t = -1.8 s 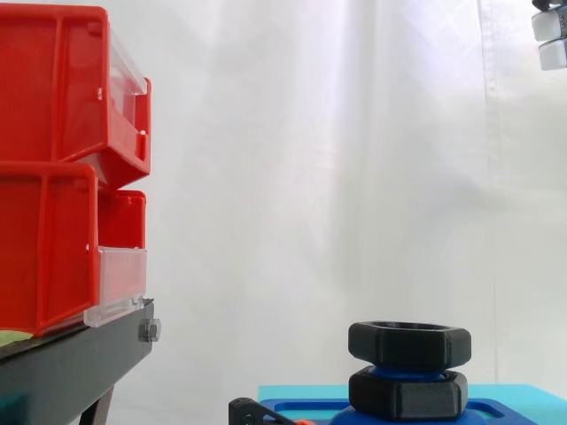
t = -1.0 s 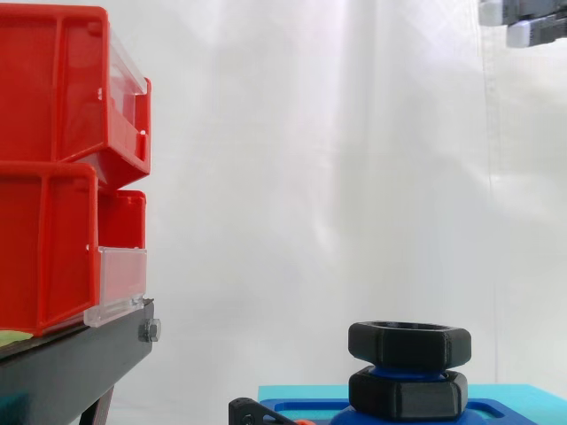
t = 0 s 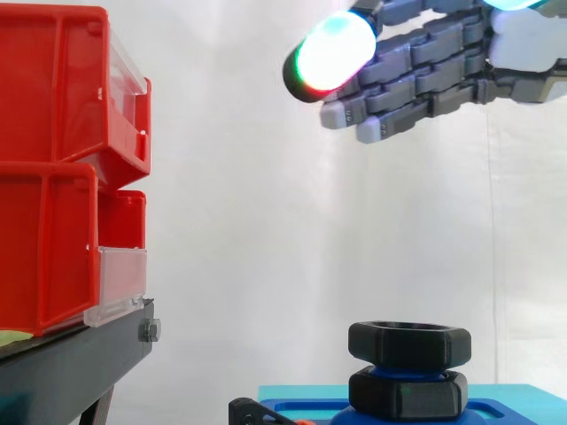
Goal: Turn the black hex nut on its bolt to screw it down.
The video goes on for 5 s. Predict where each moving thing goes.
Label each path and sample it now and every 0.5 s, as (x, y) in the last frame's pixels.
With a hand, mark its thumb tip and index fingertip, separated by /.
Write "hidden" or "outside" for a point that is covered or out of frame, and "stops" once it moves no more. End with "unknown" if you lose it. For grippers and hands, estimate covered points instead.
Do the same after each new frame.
robot hand with glowing fingertips: (505, 0)/(308, 81) (523, 23)/(288, 143) (541, 47)/(268, 205) (487, 173)/(261, 312) (423, 220)/(273, 324) (397, 241)/(296, 324) (406, 242)/(303, 330) (418, 254)/(314, 343) (427, 275)/(320, 352) (414, 275)/(329, 345) (414, 257)/(322, 338)

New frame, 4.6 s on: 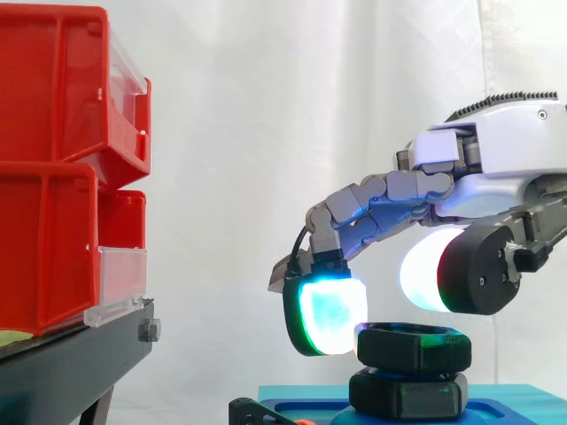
robot hand with glowing fingertips: (410, 274)/(331, 343) (415, 253)/(320, 337) (419, 232)/(309, 331) (423, 211)/(298, 326) (420, 239)/(321, 337) (409, 259)/(335, 341) (401, 239)/(333, 322) (398, 207)/(300, 304) (403, 211)/(287, 313) (412, 231)/(285, 332) (418, 248)/(304, 344)

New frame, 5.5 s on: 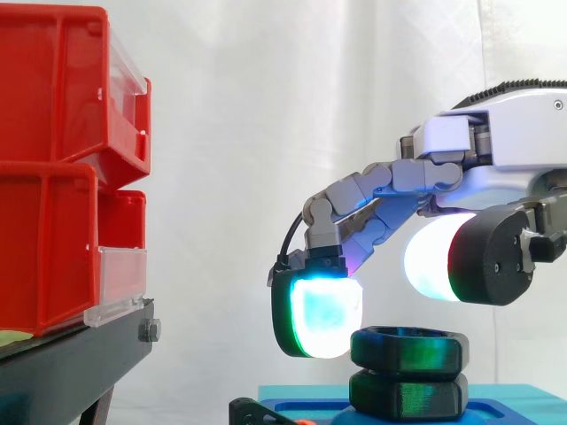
robot hand with glowing fingertips: (415, 259)/(321, 346) (410, 261)/(320, 345) (404, 247)/(305, 333) (409, 223)/(284, 329) (429, 228)/(294, 349) (430, 251)/(310, 363) (417, 265)/(314, 363) (410, 272)/(318, 361) (413, 276)/(328, 356) (412, 241)/(330, 321) (407, 185)/(293, 299)

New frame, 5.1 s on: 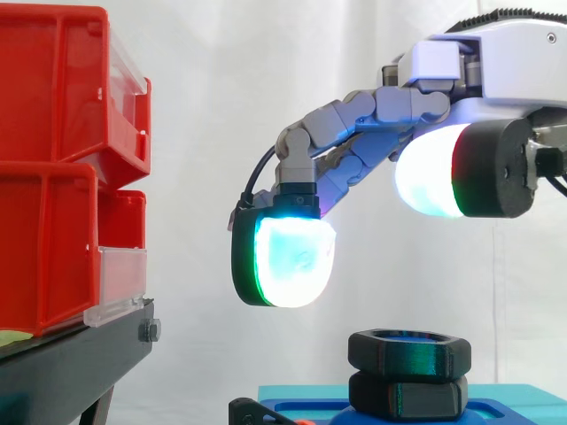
robot hand with glowing fingertips: (406, 174)/(285, 294) (434, 224)/(307, 345) (438, 257)/(317, 361) (439, 274)/(326, 364) (441, 291)/(335, 368) (420, 267)/(319, 345) (393, 233)/(297, 315) (415, 241)/(299, 336) (433, 249)/(304, 353) (436, 249)/(303, 357) (446, 274)/(314, 381)

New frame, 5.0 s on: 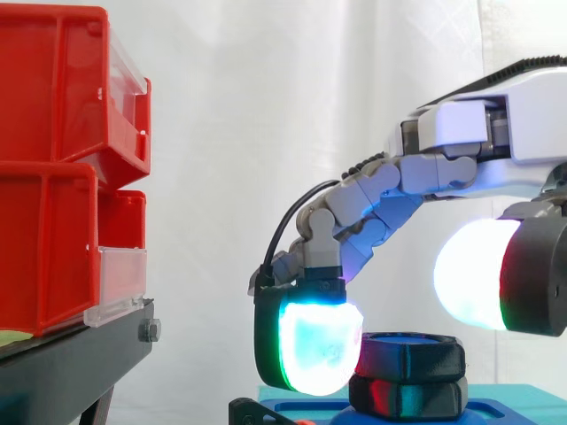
robot hand with glowing fingertips: (446, 274)/(314, 381) (455, 305)/(326, 401) (445, 301)/(321, 393) (431, 294)/(316, 381) (425, 294)/(311, 375) (437, 334)/(307, 372) (449, 357)/(307, 372) (454, 365)/(307, 374) (439, 329)/(294, 345) (438, 262)/(295, 295) (521, 185)/(382, 239)

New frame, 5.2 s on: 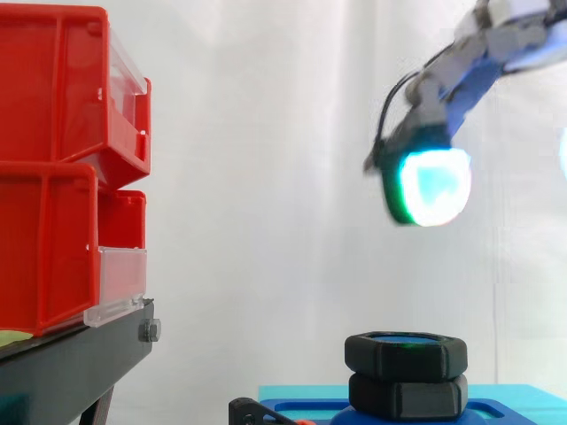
robot hand with glowing fingertips: (565, 155)/(431, 215) (565, 49)/(555, 115) outside outside outside outside (565, 0)/(549, 40) (565, 0)/(548, 40) (565, 0)/(548, 40) (565, 0)/(547, 32) (565, 0)/(547, 27)

